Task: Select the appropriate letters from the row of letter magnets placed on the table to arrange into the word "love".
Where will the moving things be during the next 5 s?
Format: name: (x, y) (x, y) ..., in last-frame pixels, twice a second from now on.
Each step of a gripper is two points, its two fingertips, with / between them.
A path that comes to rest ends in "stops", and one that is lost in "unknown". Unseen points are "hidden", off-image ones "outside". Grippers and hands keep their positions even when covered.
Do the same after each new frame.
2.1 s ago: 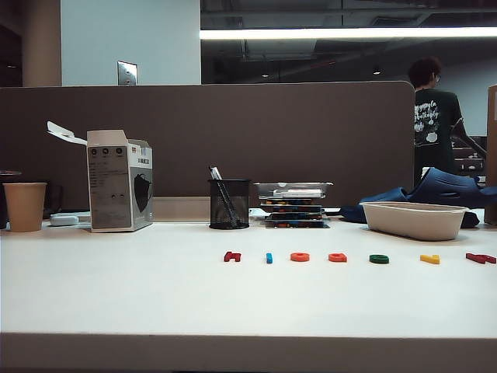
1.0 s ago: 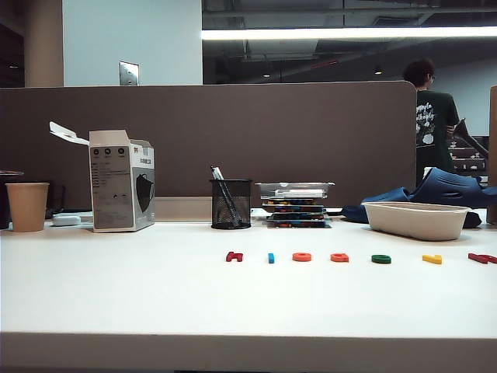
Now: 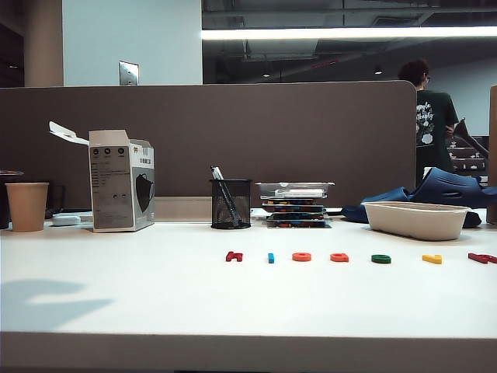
blue letter l magnet: (269, 258) (269, 258) (269, 258) (269, 258) (269, 258) (269, 258) (269, 258) (269, 258) (269, 258) (275, 260) (308, 276)
robot's right gripper: outside outside outside outside (321, 84)/(323, 85) (256, 214)/(277, 217) (262, 246)/(283, 247) (259, 254)/(280, 255) (261, 259)/(272, 259) (274, 265)/(277, 265) (321, 298)/(326, 298)

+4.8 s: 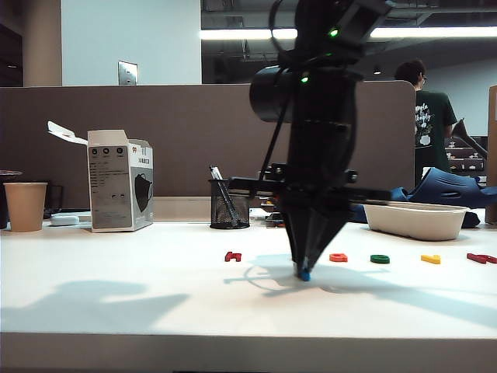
blue letter l magnet: (304, 274) (317, 281) (331, 287) stops
robot's right gripper: (306, 291)/(310, 291) (326, 300)/(331, 301) (325, 300)/(358, 304) (306, 229)/(335, 231) (287, 216)/(310, 219) (289, 245)/(313, 248) (291, 252)/(314, 254) (289, 254)/(313, 256) (285, 258)/(309, 260) stops

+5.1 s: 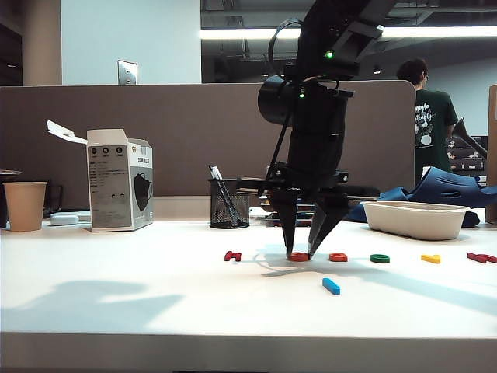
red-orange letter o magnet: (298, 256) (298, 256) (287, 241) (274, 261) (268, 270) (268, 270) (268, 270) (268, 270) (262, 271) stops
robot's right gripper: (290, 259)/(307, 260) (290, 259)/(308, 260) (298, 257)/(315, 258) (300, 255)/(317, 257) (273, 217)/(293, 222) (249, 223)/(285, 227) (244, 265)/(287, 264) (243, 273)/(284, 271) (245, 278)/(268, 275) (248, 277)/(265, 275) (252, 274)/(269, 272)

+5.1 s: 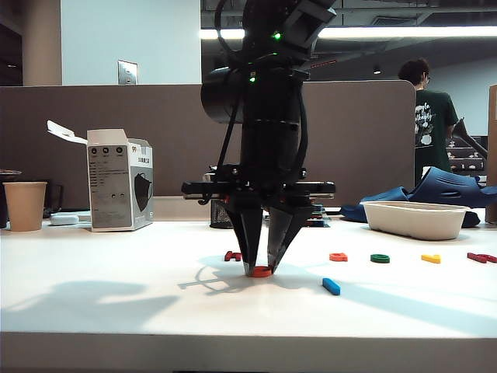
red-orange letter o magnet: (261, 271) (290, 231) (334, 213) (383, 252) (390, 285) stops
robot's right gripper: (255, 272)/(272, 270) (281, 236)/(297, 234) (317, 204)/(334, 202) (373, 262)/(392, 259) (381, 286)/(402, 283) (379, 287)/(409, 283) (365, 273)/(403, 269) (365, 214)/(399, 208) (411, 231)/(445, 229) (396, 226)/(424, 225) (408, 241)/(431, 242)

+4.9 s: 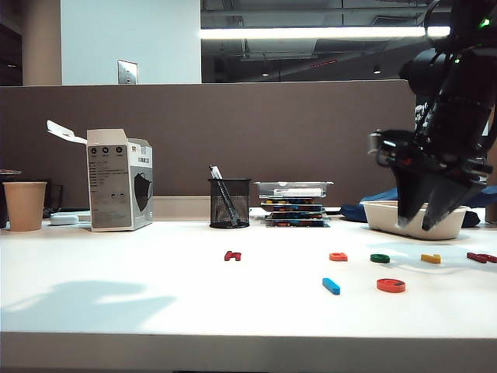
yellow letter v magnet: (431, 258) (431, 258) (433, 258) (437, 260) (439, 260) (442, 260) (444, 240) (474, 250) (465, 273) (464, 289) (466, 290)
robot's right gripper: (403, 227)/(426, 230) (411, 248)/(432, 249) (410, 255)/(431, 256) (420, 258)/(433, 258) (425, 258)/(436, 258) (431, 258)/(436, 258) (435, 241)/(437, 241) (462, 247)/(465, 247) (454, 272)/(457, 272) (449, 282)/(455, 283) (413, 235)/(427, 238)

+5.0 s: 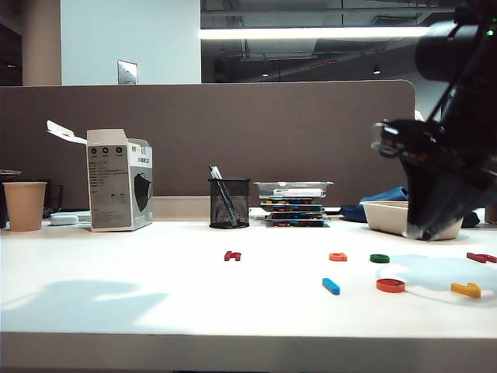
robot's right gripper: (412, 234)/(427, 237) (379, 206)/(416, 212) (361, 248)/(397, 250) (363, 257)/(399, 258) (364, 257)/(397, 259) (365, 258)/(396, 259) (367, 258)/(394, 259) (371, 258)/(391, 259) (371, 258)/(389, 258) (370, 257)/(388, 258) (377, 259)/(395, 260)

